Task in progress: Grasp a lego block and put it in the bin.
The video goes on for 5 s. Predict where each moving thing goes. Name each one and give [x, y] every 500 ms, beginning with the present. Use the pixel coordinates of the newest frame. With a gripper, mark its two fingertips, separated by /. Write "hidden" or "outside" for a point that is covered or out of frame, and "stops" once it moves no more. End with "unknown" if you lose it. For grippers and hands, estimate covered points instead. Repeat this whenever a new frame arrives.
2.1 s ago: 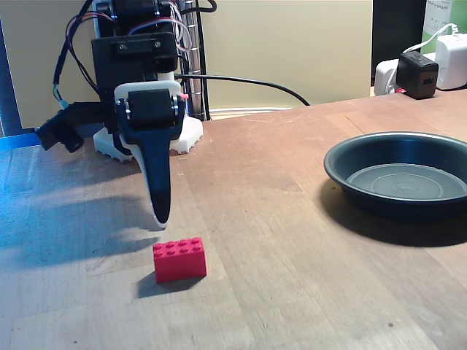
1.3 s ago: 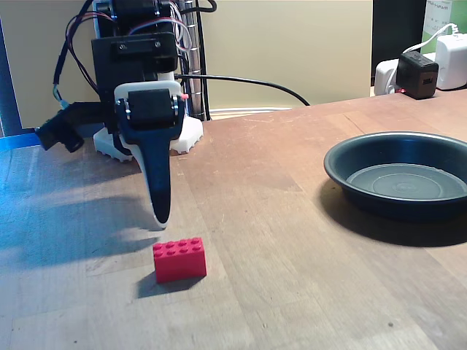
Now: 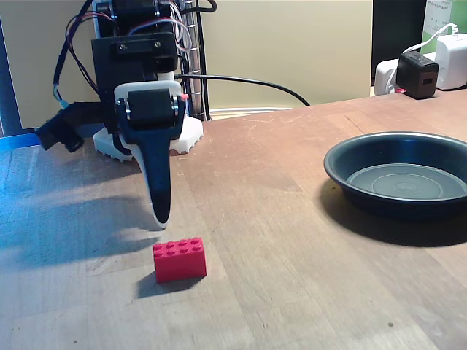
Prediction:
red lego block: [180, 260] [180, 260] [180, 260] [180, 260] [180, 260] [180, 260] [180, 260] [178, 256] [176, 252] [197, 199] [262, 151]
black and white gripper: [162, 227]/[163, 221] [163, 209]/[166, 210] [162, 153]/[167, 161] [164, 165]/[173, 179] [167, 194]/[181, 215] [167, 226]/[182, 254] [169, 228]/[185, 257] [169, 232]/[183, 257] [168, 236]/[180, 257] [187, 185]/[203, 204] [253, 138]/[269, 154]

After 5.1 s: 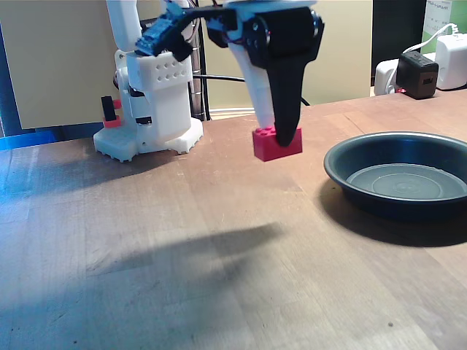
red lego block: [277, 142] [343, 129] [403, 152] [417, 177] [420, 182] [422, 182] stops
black and white gripper: [269, 129]/[285, 144] [333, 116]/[349, 130] [395, 140]/[410, 155] [400, 161]/[422, 176] [334, 170]/[354, 181] [253, 176]/[266, 183] [172, 182]/[179, 185] [157, 194]/[161, 196] [158, 206]/[159, 207] [160, 214]/[160, 211] [161, 214]/[162, 211]

